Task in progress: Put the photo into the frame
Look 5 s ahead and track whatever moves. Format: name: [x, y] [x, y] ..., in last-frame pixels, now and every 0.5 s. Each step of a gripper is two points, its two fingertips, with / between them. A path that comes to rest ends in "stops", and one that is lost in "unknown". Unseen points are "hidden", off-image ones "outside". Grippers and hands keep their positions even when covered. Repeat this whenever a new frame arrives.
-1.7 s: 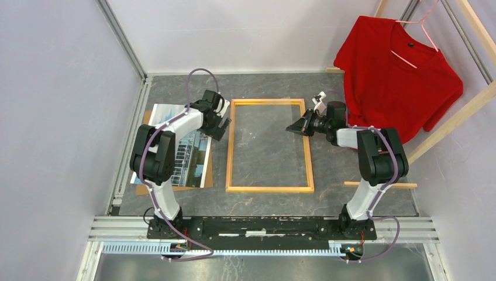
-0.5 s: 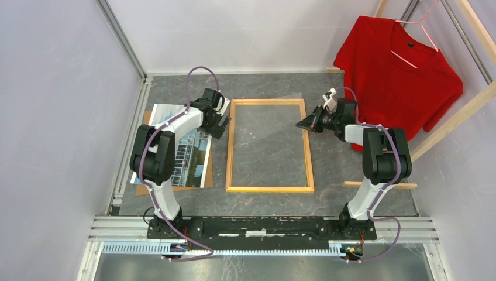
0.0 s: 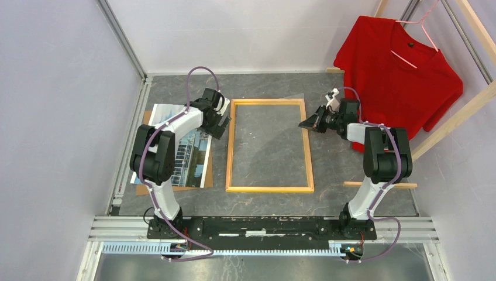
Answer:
wooden picture frame: [270, 145] [268, 146] [267, 145] [264, 147] [263, 149] [262, 150] [261, 151] [260, 152] [260, 152] [264, 148] [265, 148]
clear glass pane: [270, 142] [268, 142] [266, 141] [264, 142] [262, 142] [260, 144] [260, 148] [260, 151] [260, 152] [264, 148] [265, 148]
robot's right gripper: [300, 125]/[300, 125] [298, 123]/[298, 123] [295, 121]/[295, 121] [291, 119]/[291, 119] [287, 117]/[287, 117] [287, 119]/[287, 119] [290, 128]/[290, 128] [291, 133]/[291, 133] [291, 134]/[291, 134] [289, 127]/[291, 129] [286, 124]/[296, 130]

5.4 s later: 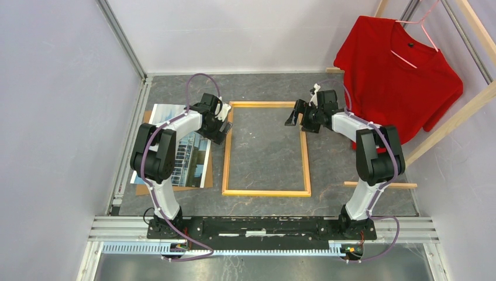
photo of a building: [176, 145] [176, 145] [176, 145] [176, 145] [176, 145] [176, 145] [176, 145] [176, 145] [176, 145] [176, 144] [183, 134]
robot's left gripper: [206, 135]/[221, 143] [206, 135]/[221, 143] [206, 135]/[221, 144] [210, 136]/[225, 145] [215, 122]/[230, 131] [138, 114]/[159, 116] [125, 132]/[144, 134] [129, 135]/[148, 137] [130, 134]/[148, 137] [130, 134]/[148, 137] [132, 134]/[152, 138]
robot's right gripper: [287, 123]/[302, 129] [290, 119]/[307, 123] [286, 133]/[297, 134] [287, 136]/[298, 138] [270, 131]/[282, 132] [215, 122]/[229, 121] [211, 123]/[224, 124] [204, 120]/[216, 123] [202, 120]/[211, 124] [206, 123]/[207, 124] [206, 121]/[206, 121]

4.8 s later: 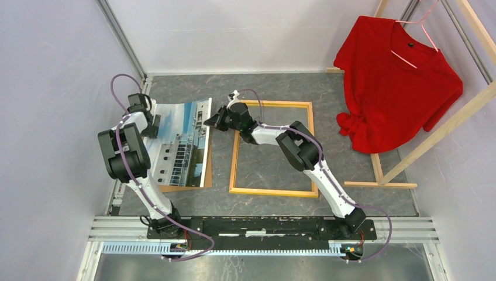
photo of a building: [175, 144] [200, 111] [292, 84] [297, 115] [287, 138] [270, 152] [258, 152] [254, 147] [259, 145] [270, 147] [276, 149]
robot's left gripper: [131, 134]/[150, 137] [135, 123]/[156, 124] [155, 123]/[175, 126] [158, 126]/[178, 130] [157, 128]/[177, 131] [157, 129]/[177, 132] [156, 129]/[175, 132] stops
robot's right gripper: [205, 123]/[205, 123] [221, 89]/[221, 89] [306, 66]/[306, 66] [302, 100]/[302, 100] [263, 135]/[263, 135] [227, 148]/[227, 148] [218, 139]/[218, 139] [223, 126]/[223, 126] [237, 113]/[237, 113] [254, 121]/[254, 121] [264, 122]/[264, 122]

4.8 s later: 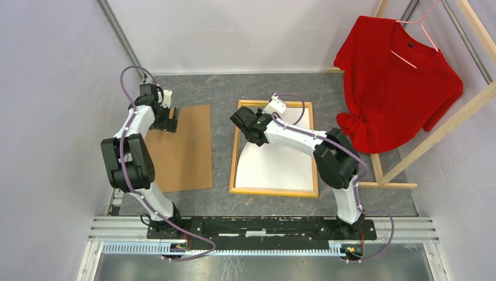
brown backing board: [176, 149] [176, 149] [176, 149] [176, 149] [178, 148] [181, 147] [184, 146] [185, 145] [184, 143] [194, 142] [213, 140]
robot's left gripper: [153, 128]/[173, 131] [153, 128]/[173, 131] [153, 128]/[173, 131] [153, 128]/[173, 131] [119, 128]/[140, 129] [116, 153]/[136, 155] [125, 146]/[145, 149] [134, 143]/[151, 146] [137, 141]/[152, 145] [153, 138]/[163, 142] [173, 134]/[181, 139]
robot's right gripper: [263, 123]/[263, 123] [260, 119]/[267, 123] [251, 115]/[270, 123] [246, 113]/[265, 120] [206, 116]/[226, 115] [202, 139]/[220, 136] [203, 143]/[221, 141] [203, 140]/[221, 141] [205, 133]/[218, 138] [202, 124]/[210, 131] [224, 132]/[233, 138]

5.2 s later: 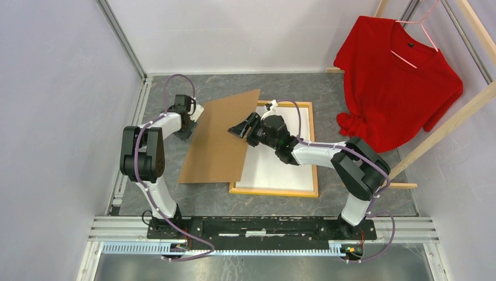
brown backing board: [219, 140] [218, 137] [209, 127] [200, 117] [193, 112] [193, 115] [195, 115] [195, 124] [194, 124] [187, 111] [207, 95]
robot's left gripper: [174, 133]/[183, 139] [185, 124]/[200, 136] [191, 132]/[197, 156] [190, 129]/[197, 149] [194, 131]/[195, 136] [193, 131]/[193, 131] [191, 125]/[191, 125] [192, 133]/[192, 133] [191, 133]/[191, 133] [182, 98]/[193, 123] [162, 64]/[185, 83]
robot's right gripper: [229, 130]/[236, 135] [238, 132]/[238, 132] [226, 95]/[226, 95] [220, 104]/[220, 104] [215, 108]/[216, 110] [219, 109]/[229, 116] [244, 117]/[252, 94] [231, 141]/[231, 118] [226, 129]/[227, 123] [225, 119]/[225, 119] [234, 97]/[234, 97]

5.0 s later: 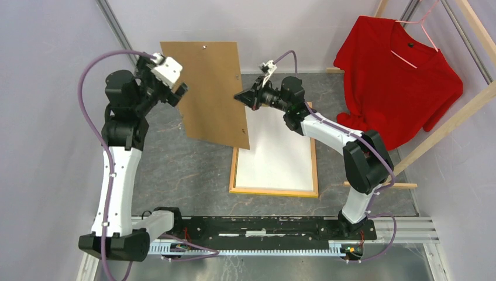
wooden picture frame: [274, 147] [274, 147] [274, 147] [274, 147] [274, 147] [274, 147] [274, 148] [271, 149] [265, 149] stops
brown backing board: [209, 93] [219, 105] [243, 118] [271, 134] [280, 142] [279, 142] [276, 143] [271, 143] [265, 146] stops
robot's left gripper: [158, 62]/[182, 81] [145, 89]/[168, 99] [152, 109]/[172, 118] [191, 123]/[206, 135] [200, 125]/[213, 137] [209, 127]/[222, 140] [216, 122]/[228, 134] [219, 121]/[231, 133] [212, 122]/[224, 134] [209, 125]/[222, 137] [206, 126]/[219, 138]
robot's right gripper: [234, 96]/[234, 96] [246, 94]/[246, 94] [270, 110]/[270, 110] [301, 124]/[301, 124] [310, 130]/[310, 130] [308, 130]/[308, 130] [303, 129]/[303, 129] [298, 130]/[298, 130] [290, 134]/[293, 136] [281, 134]/[296, 138] [287, 128]/[306, 128]

